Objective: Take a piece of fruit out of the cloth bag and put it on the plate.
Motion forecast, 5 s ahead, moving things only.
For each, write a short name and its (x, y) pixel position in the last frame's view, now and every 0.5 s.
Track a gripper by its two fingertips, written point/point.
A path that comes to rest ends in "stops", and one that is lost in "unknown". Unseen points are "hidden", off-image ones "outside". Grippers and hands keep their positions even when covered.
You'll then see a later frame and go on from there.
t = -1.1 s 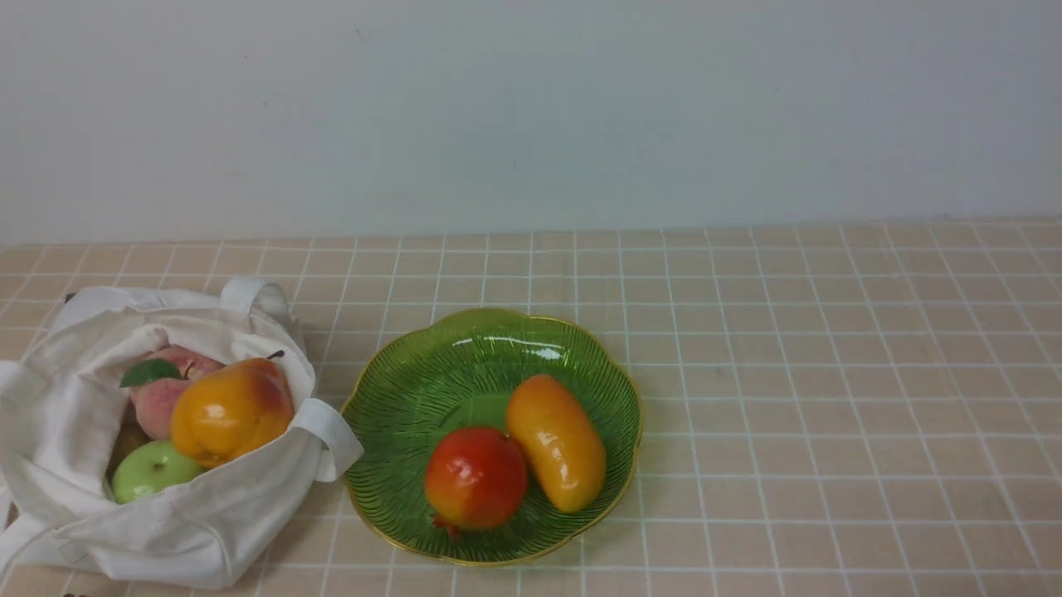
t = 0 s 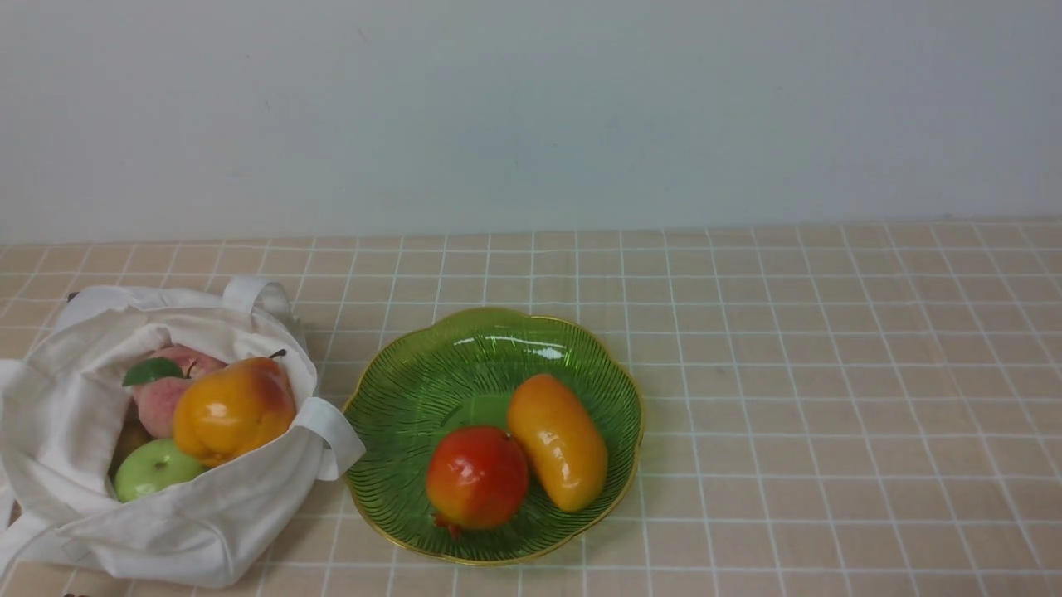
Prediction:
yellow-orange pear: (232, 410) (232, 410) (232, 410) (232, 410) (232, 410) (226, 410) (213, 396) (200, 368) (377, 269) (450, 358) (444, 342)
robot's left gripper: outside (91, 568)/(91, 568) outside (131, 398)/(131, 398) (219, 394)/(239, 397) (185, 378)/(271, 400) (184, 393)/(266, 409) (158, 349)/(243, 360) (320, 237)/(402, 262) (426, 338)/(490, 368) (421, 306)/(485, 335)

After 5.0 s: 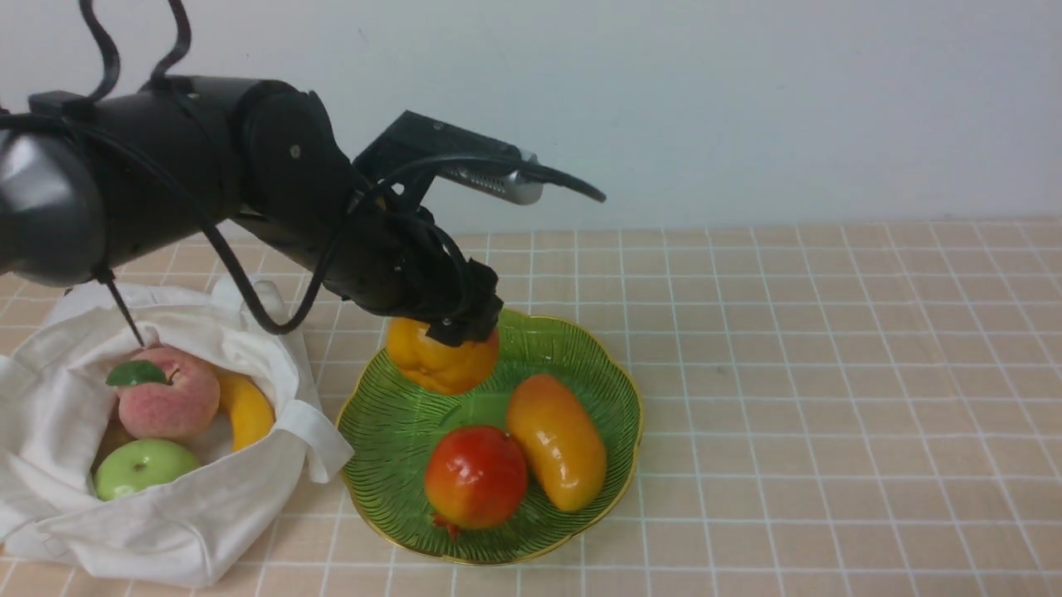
yellow-orange pear: (443, 340) (440, 354) (440, 386) (478, 371) stops
robot's left gripper: (420, 298)/(484, 327) (415, 323)/(491, 355) (402, 320)/(462, 339) (252, 226)/(252, 226) (119, 437)/(119, 437) (122, 477)/(122, 477) (64, 528)/(64, 528) outside outside stops

